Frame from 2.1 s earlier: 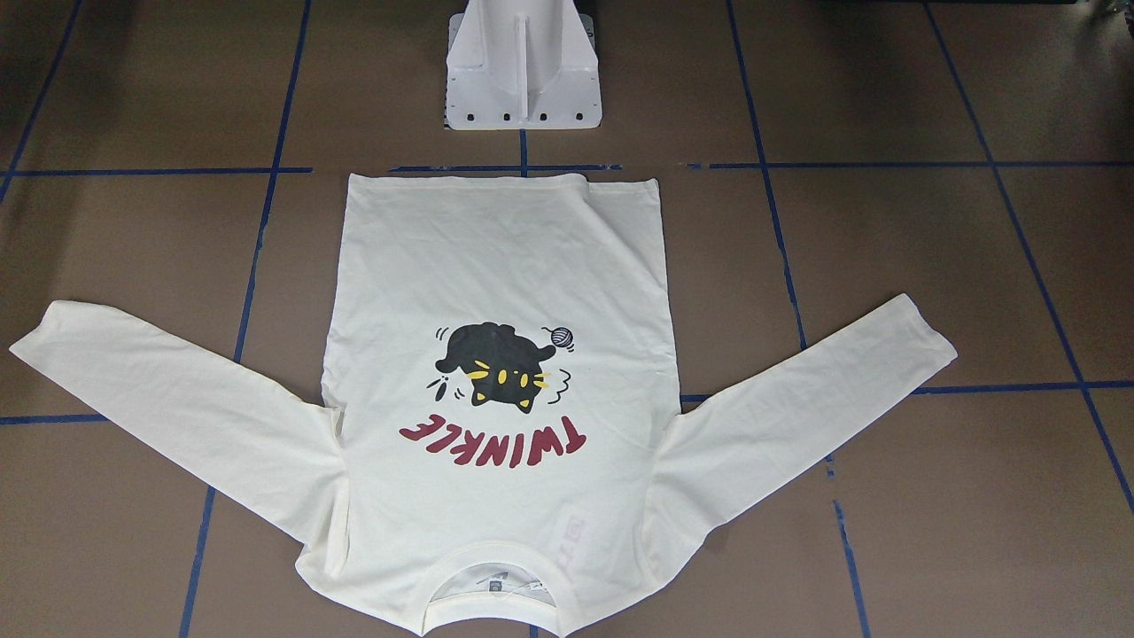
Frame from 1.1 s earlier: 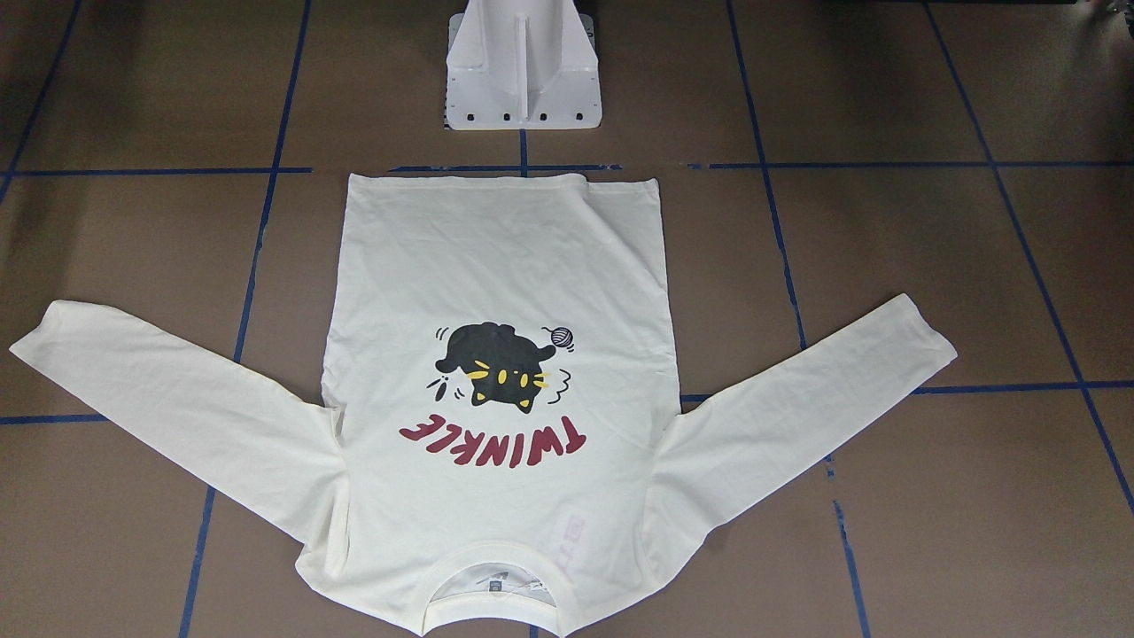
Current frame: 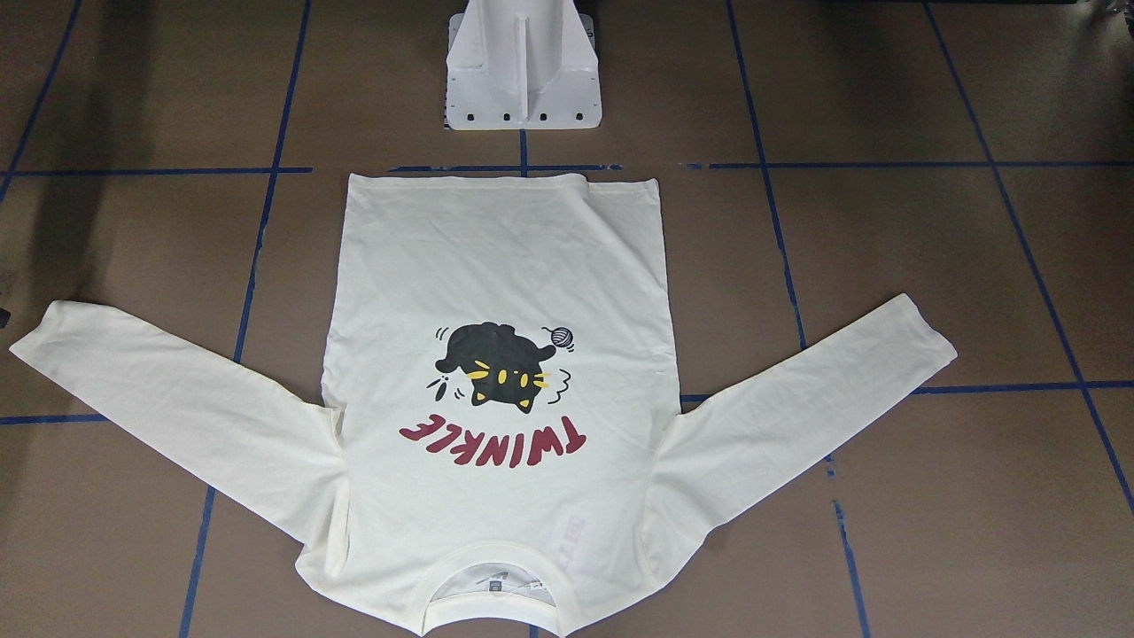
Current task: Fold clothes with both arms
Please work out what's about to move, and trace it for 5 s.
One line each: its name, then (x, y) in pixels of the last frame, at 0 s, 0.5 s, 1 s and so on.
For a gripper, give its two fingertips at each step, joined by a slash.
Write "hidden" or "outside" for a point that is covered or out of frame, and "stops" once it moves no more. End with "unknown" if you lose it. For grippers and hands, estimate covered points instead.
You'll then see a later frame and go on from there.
white long-sleeve shirt with cat print: (494, 404) (494, 404) (494, 404) (494, 404) (495, 404) (498, 404) (505, 405) (521, 408) (533, 409) (542, 408) (545, 407)
robot's right gripper: (3, 324)/outside (43, 319)/outside (69, 326)/(6, 325) (73, 330)/(18, 330) (56, 335)/(49, 335) (65, 340)/(64, 340) (139, 360)/(137, 360) (315, 395)/(314, 395) (510, 446)/(509, 446) (656, 378)/(654, 378) (673, 345)/(672, 346)

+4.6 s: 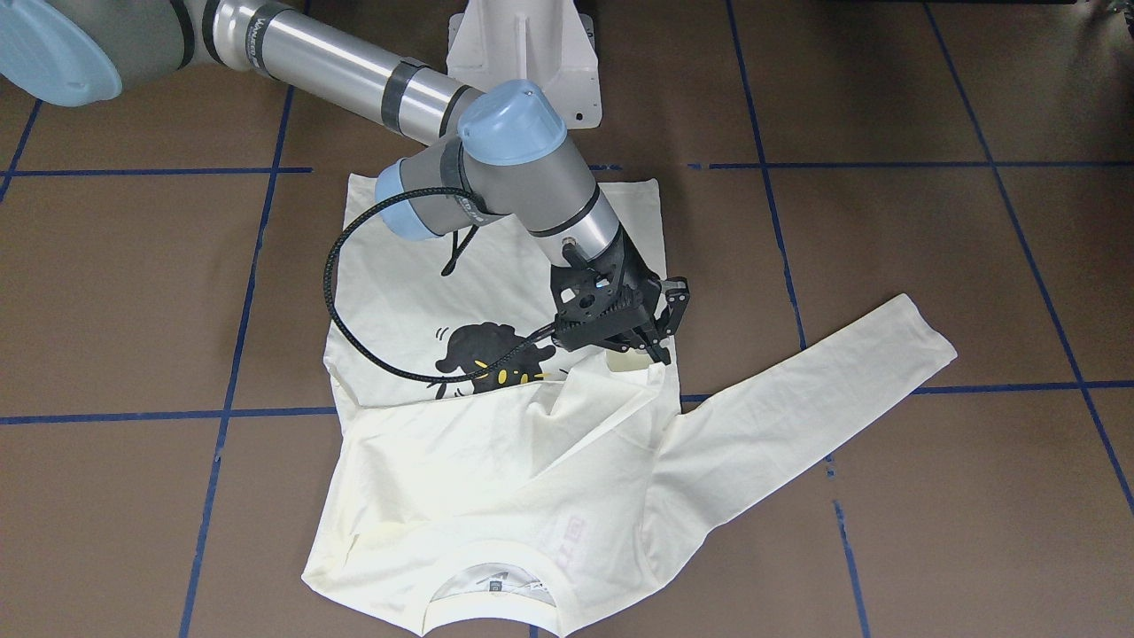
robot's left gripper: outside outside outside outside outside/(1108, 315) (1007, 343)/(946, 350) (983, 336)/(927, 351) (988, 343)/(938, 359) (966, 337)/(917, 351) stops
robot's right gripper: (668, 362)/(666, 363) (674, 341)/(673, 341) (692, 312)/(685, 315) (719, 288)/(663, 314) (668, 323)/(599, 337) (482, 373)/(404, 369) (241, 386)/(154, 387) (133, 374)/(45, 379) stops

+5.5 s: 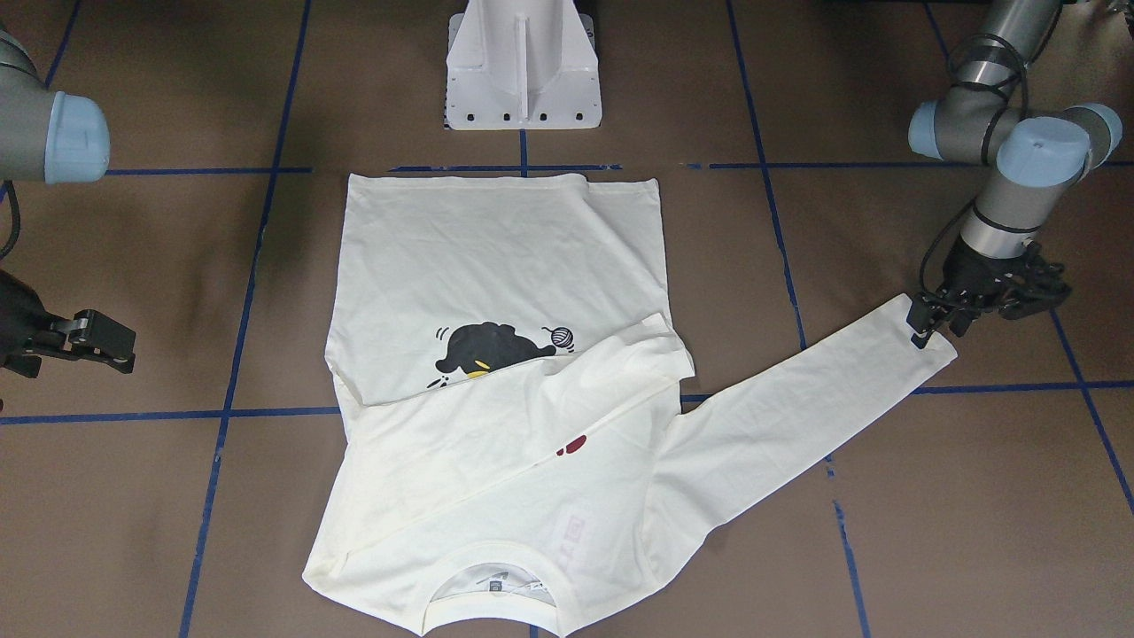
white long-sleeve shirt with cat print: (546, 406) (545, 406) (543, 406) (542, 406) (532, 409) (520, 408) (507, 407) (501, 405) stops
robot's left gripper: (955, 336)/(917, 347) (946, 338)/(918, 346) (929, 342)/(927, 343) (911, 334)/(910, 335) (831, 358)/(829, 359) (690, 350)/(689, 350) (507, 319)/(506, 319) (410, 327)/(408, 327) (340, 332)/(339, 332) (335, 315)/(298, 313) (396, 330)/(321, 321)
robot's right gripper: (129, 366)/(42, 371) (133, 364)/(46, 369) (133, 363)/(46, 368) (126, 354)/(40, 359) (53, 317)/outside outside outside outside outside outside outside

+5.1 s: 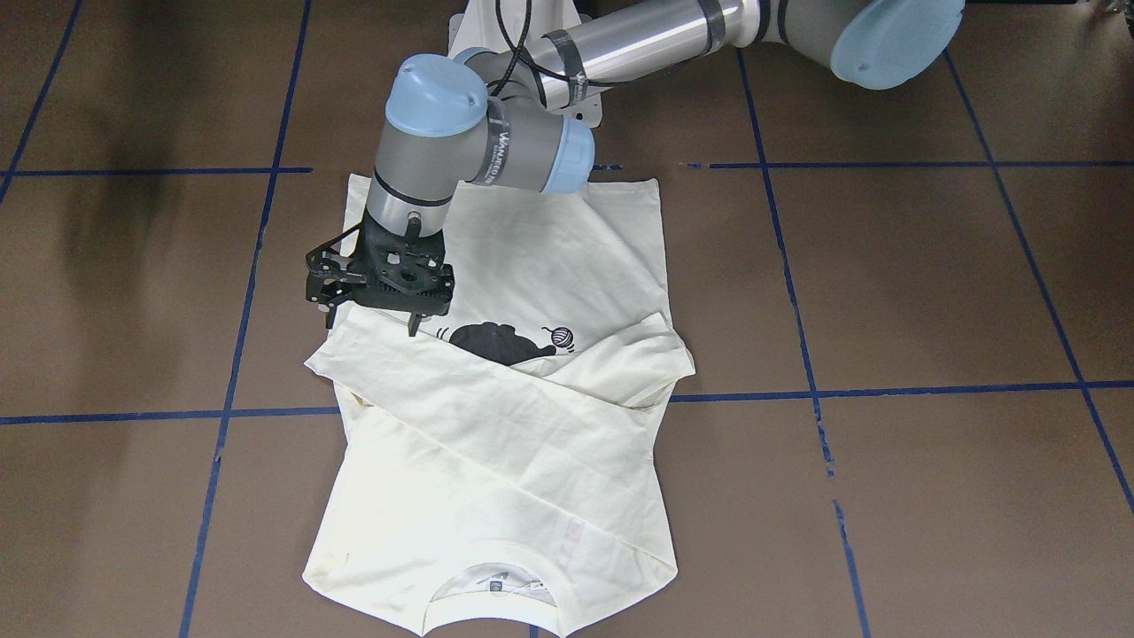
robot's left gripper: (407, 333)/(332, 325) (537, 330)/(466, 320) (663, 279)/(595, 266) (697, 256)/(629, 243) (694, 248)/(626, 234) (694, 247)/(626, 232) (694, 246)/(626, 231) (693, 248)/(626, 233) (686, 233)/(624, 228) (664, 199)/(616, 201) (665, 189)/(629, 193)
robot's right gripper: outside (86, 287)/(20, 283) (197, 251)/(136, 243) (305, 224)/(250, 217) (356, 200)/(301, 198) (375, 190)/(324, 190) (373, 192)/(344, 192) (364, 193)/(362, 193) stops

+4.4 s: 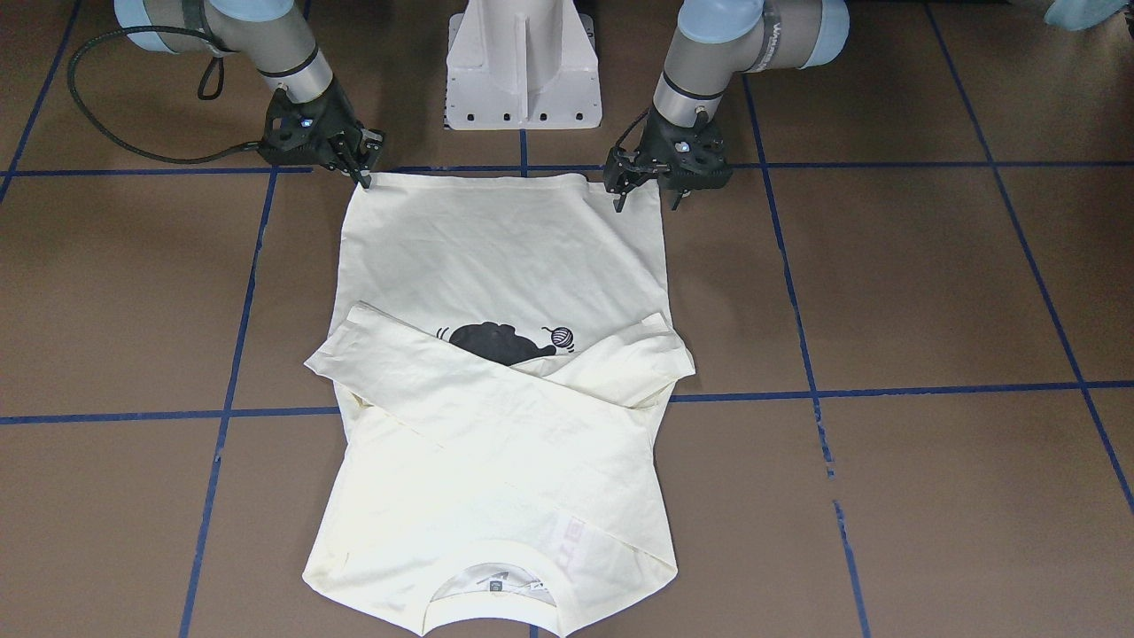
white long-sleeve shirt with cat print: (498, 404) (498, 404) (498, 404) (499, 403) (500, 400) (501, 397) (510, 327) (518, 280) (523, 313) (527, 347) (529, 361)
robot's left gripper: (669, 207)/(617, 208) (662, 189)/(624, 193) (669, 189)/(636, 193) (664, 190)/(641, 193) (651, 190)/(651, 190) (663, 170)/(663, 170) (664, 123)/(663, 123) (652, 42)/(652, 42) (664, 105)/(664, 105) (715, 227)/(714, 227) (735, 339)/(734, 339)
robot's right gripper: (368, 187)/(366, 187) (368, 189)/(366, 189) (368, 189)/(367, 189) (368, 189)/(367, 189) (367, 189)/(366, 189) (363, 180)/(362, 180) (340, 131)/(339, 132) (342, 94)/(340, 94) (340, 169)/(339, 169) (316, 287)/(315, 287) (329, 398)/(327, 398)

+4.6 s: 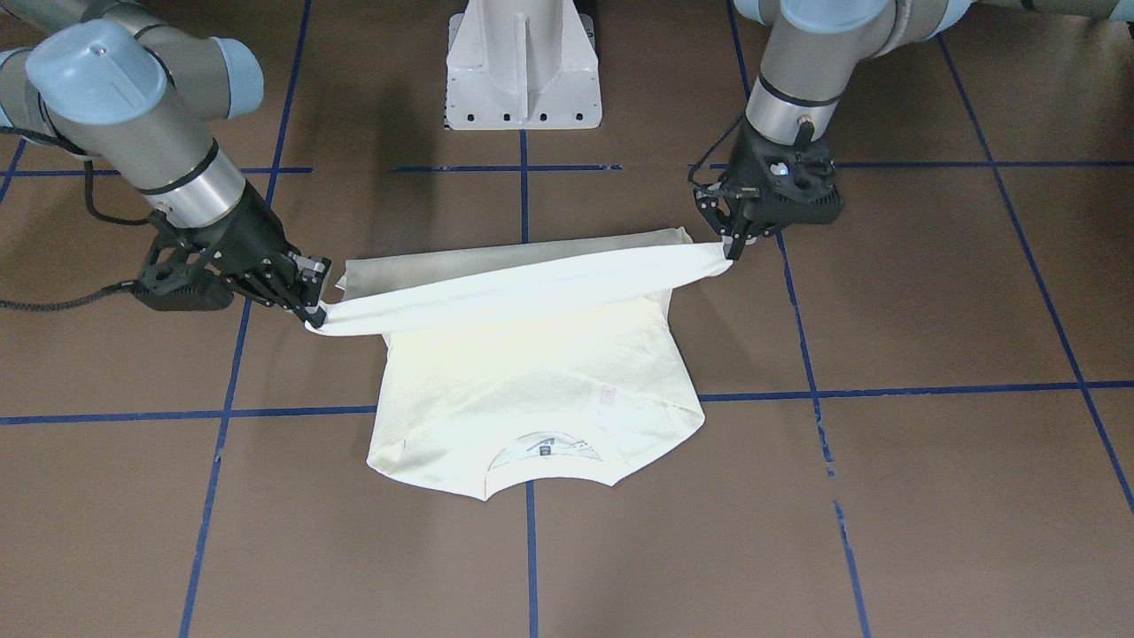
white long-sleeve shirt with cat print: (528, 356) (529, 362) (530, 369) (532, 375) (532, 376) (532, 376) (532, 376) (532, 376) (532, 376) (526, 373) (501, 355)
robot's left gripper: (728, 257)/(727, 257) (736, 363)/(735, 363) (757, 411)/(756, 411) (746, 425)/(746, 425) (738, 429)/(737, 429) (760, 425)/(720, 426) (776, 405)/(706, 405) (780, 398)/(711, 397) stops
robot's right gripper: (321, 321)/(319, 321) (332, 422)/(330, 421) (329, 464)/(327, 464) (340, 465)/(339, 465) (348, 463)/(343, 462) (377, 451)/(324, 444) (380, 369)/(319, 363) (390, 324)/(332, 318) (380, 319)/(327, 312) (368, 314)/(353, 312) (347, 272)/(344, 272)

